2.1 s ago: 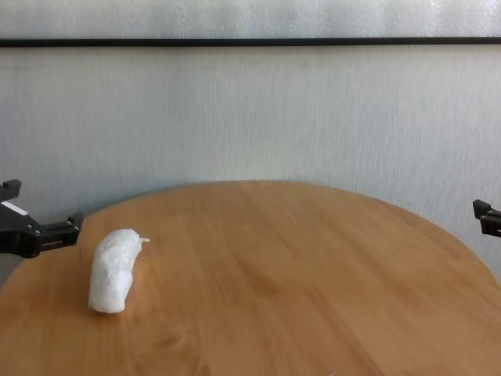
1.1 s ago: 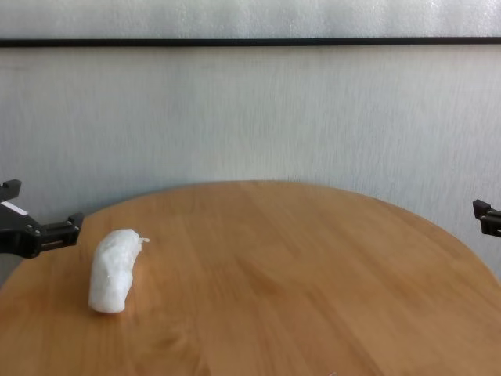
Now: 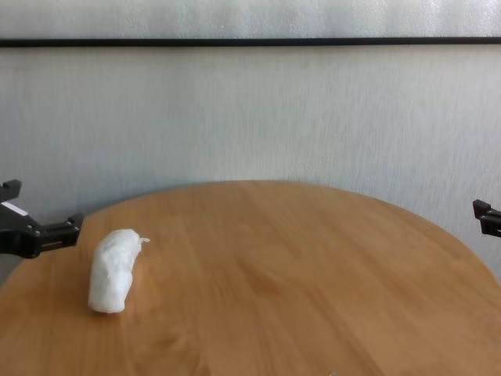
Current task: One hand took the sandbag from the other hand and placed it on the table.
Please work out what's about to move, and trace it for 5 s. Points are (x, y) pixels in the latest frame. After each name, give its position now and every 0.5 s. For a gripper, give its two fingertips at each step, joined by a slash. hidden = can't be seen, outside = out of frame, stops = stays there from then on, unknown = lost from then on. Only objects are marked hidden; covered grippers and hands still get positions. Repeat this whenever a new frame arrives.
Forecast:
robot's left gripper: (20, 175)/(80, 205) (23, 185)/(83, 208) (43, 208)/(102, 219) (67, 219)/(127, 224) (72, 232)/(133, 238) (75, 240)/(136, 250) (74, 244)/(135, 254) (71, 247)/(131, 255) (71, 251)/(130, 258) (69, 257)/(127, 264) (71, 261)/(128, 268)

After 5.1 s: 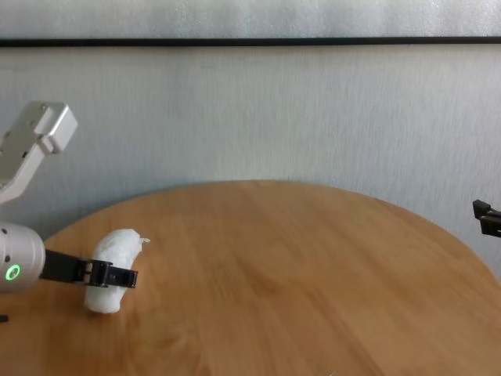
white plastic-wrapped sandbag: (111, 269) (111, 269) (110, 269) (112, 268) (114, 267) (115, 266) (116, 266) (117, 266) (117, 266) (117, 266) (124, 254)
robot's left gripper: (72, 262)/(129, 270) (78, 265)/(134, 275) (83, 264)/(138, 275) (87, 265)/(134, 274) (93, 267)/(127, 273) (96, 267)/(123, 272) (97, 268)/(121, 272) (98, 268)/(120, 272) (98, 268)/(120, 272) (98, 268)/(120, 272) (102, 258)/(124, 263)

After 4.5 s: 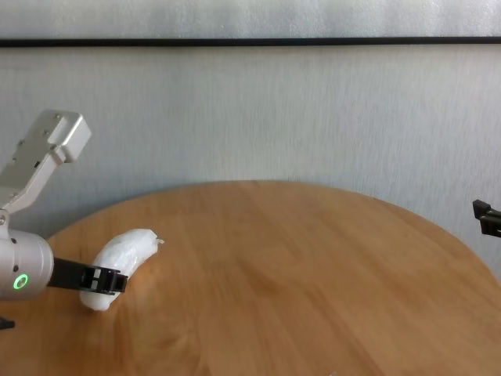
white plastic-wrapped sandbag: (117, 266) (124, 254) (138, 232) (164, 202) (190, 179) (209, 153) (232, 133) (249, 118) (251, 110) stops
robot's left gripper: (98, 268)/(120, 272) (102, 258)/(124, 263) (114, 230)/(136, 235) (138, 200)/(159, 207) (164, 180)/(184, 189) (183, 155)/(204, 164) (205, 132)/(226, 141) (223, 118)/(244, 127) (224, 112)/(245, 120) stops

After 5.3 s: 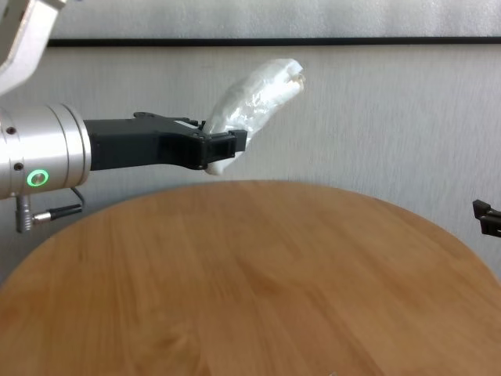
robot's right gripper: (471, 208)/outside (471, 208)/outside (466, 204)/outside (446, 181)/outside (418, 147)/(478, 115) (413, 118)/(472, 93) (415, 113)/(468, 107) (395, 96)/(436, 117) (371, 75)/(401, 118) (341, 65)/(366, 118) (306, 53)/(331, 109)

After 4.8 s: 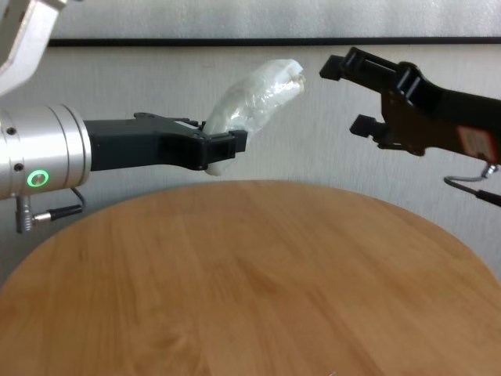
robot's right gripper: (319, 57)/(344, 113) (291, 51)/(317, 107) (277, 54)/(304, 109) (264, 54)/(291, 109) (248, 54)/(274, 108) (235, 57)/(263, 111) (232, 62)/(260, 115) (233, 63)/(260, 114) (236, 69)/(257, 108) (240, 76)/(255, 103) (241, 77)/(254, 102)

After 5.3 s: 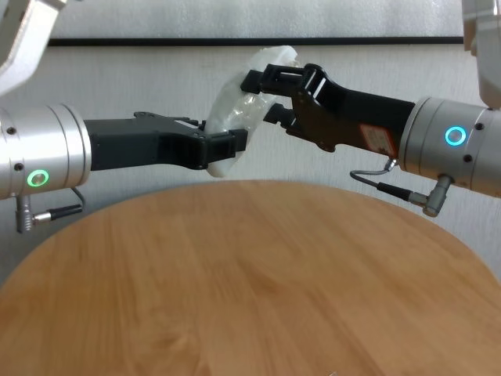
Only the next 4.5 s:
white plastic-wrapped sandbag: (246, 107) (244, 108) (240, 111) (238, 117) (245, 120) (257, 122) (269, 125) (287, 132) (320, 147) (382, 167)
robot's left gripper: (222, 115)/(243, 122) (222, 115)/(243, 122) (221, 114)/(245, 123) (215, 112)/(253, 125) (209, 110)/(259, 128) (198, 108)/(251, 127) (165, 111)/(221, 128) (151, 114)/(208, 130) stops
robot's right gripper: (241, 77)/(254, 102) (237, 79)/(250, 104) (230, 87)/(243, 112) (229, 93)/(243, 117) (237, 94)/(250, 118) (246, 95)/(259, 119) (262, 99)/(275, 122) (281, 110)/(294, 132) (314, 124)/(327, 144) (370, 147)/(384, 164)

